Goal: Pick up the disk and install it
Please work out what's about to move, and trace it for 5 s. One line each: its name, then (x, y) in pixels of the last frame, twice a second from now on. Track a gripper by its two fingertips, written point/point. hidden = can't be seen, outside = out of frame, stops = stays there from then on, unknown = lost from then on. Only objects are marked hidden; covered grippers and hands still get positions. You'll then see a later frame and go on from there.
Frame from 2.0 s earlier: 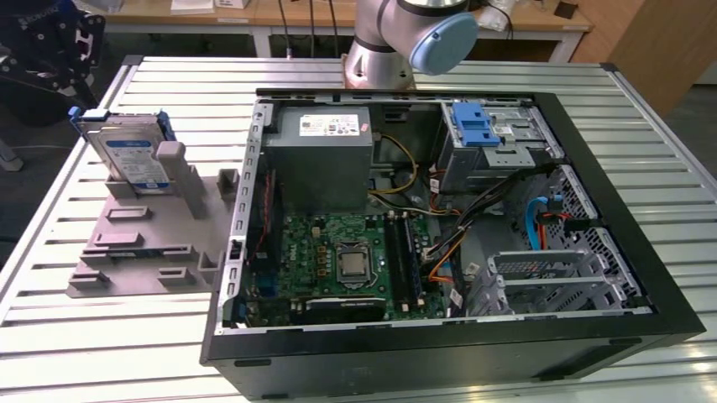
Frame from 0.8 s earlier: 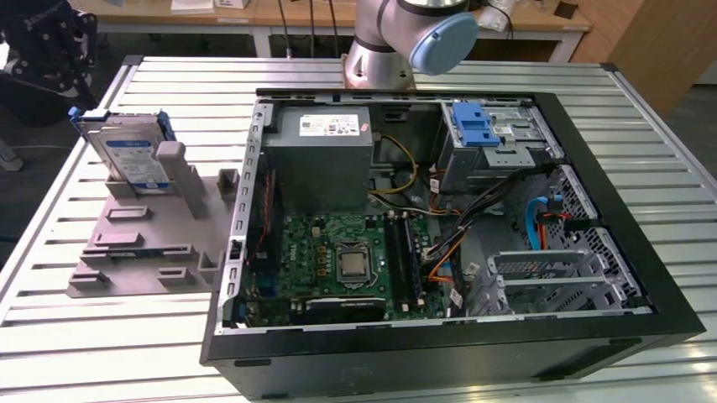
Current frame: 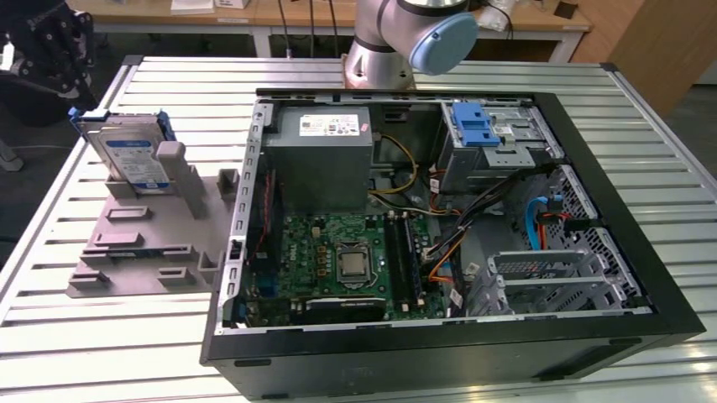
gripper: (91, 106)/(90, 107) (94, 102)/(87, 111) (99, 98)/(84, 116) (102, 95)/(83, 122) (103, 96)/(84, 124) (103, 96)/(83, 124) (103, 97)/(85, 125) (103, 98)/(88, 126) (103, 99)/(88, 127) (104, 100)/(89, 127) (107, 104)/(91, 131)

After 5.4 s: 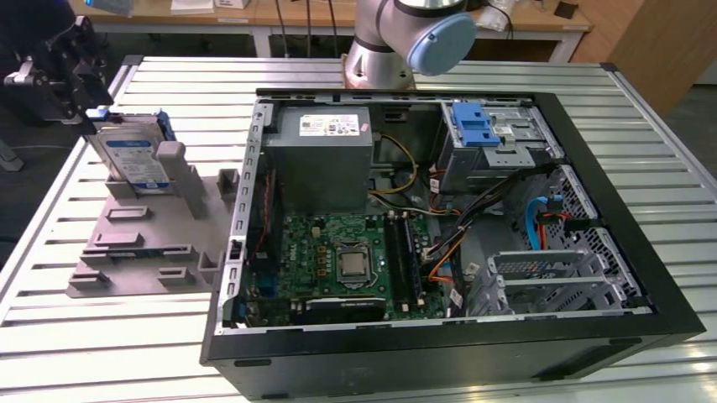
gripper: (107, 104)/(91, 132) (106, 106)/(91, 133) (108, 108)/(93, 135) (110, 111)/(96, 138) (110, 118)/(98, 141) (111, 121)/(99, 144) (111, 122)/(99, 144) stops

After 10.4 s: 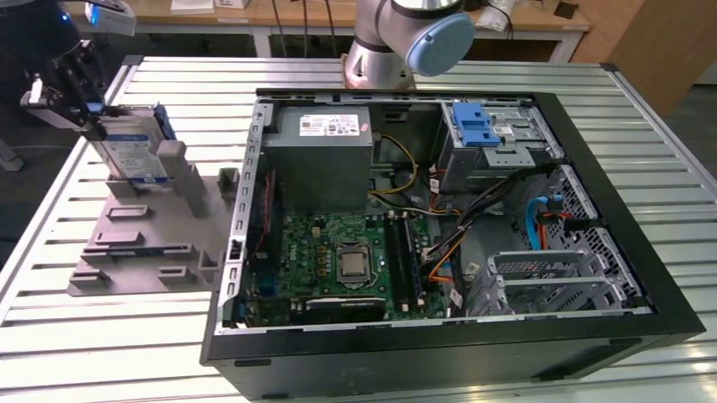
hard disk in blue caddy: (130, 148) (128, 145) (126, 142) (125, 140) (124, 138) (123, 138) (123, 138) (123, 138) (122, 135) (119, 130) (116, 124)
gripper: (107, 124)/(100, 137) (106, 121)/(98, 135) (104, 118)/(96, 132) (102, 115)/(94, 129) (101, 113)/(93, 126) (100, 112)/(92, 125) (100, 112)/(92, 125) (100, 112)/(92, 125) (99, 110)/(91, 123) (95, 104)/(87, 118) (91, 97)/(82, 111)

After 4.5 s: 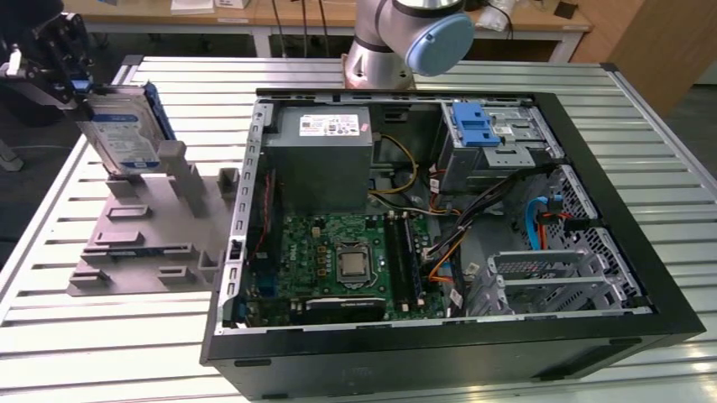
hard disk in blue caddy: (119, 130) (116, 124) (114, 119) (111, 113) (109, 107) (106, 104) stops
gripper: (95, 104)/(87, 118) (91, 97)/(82, 111) (87, 91)/(78, 104) (83, 85)/(74, 99) (80, 80)/(71, 94) (77, 76)/(68, 89) stops

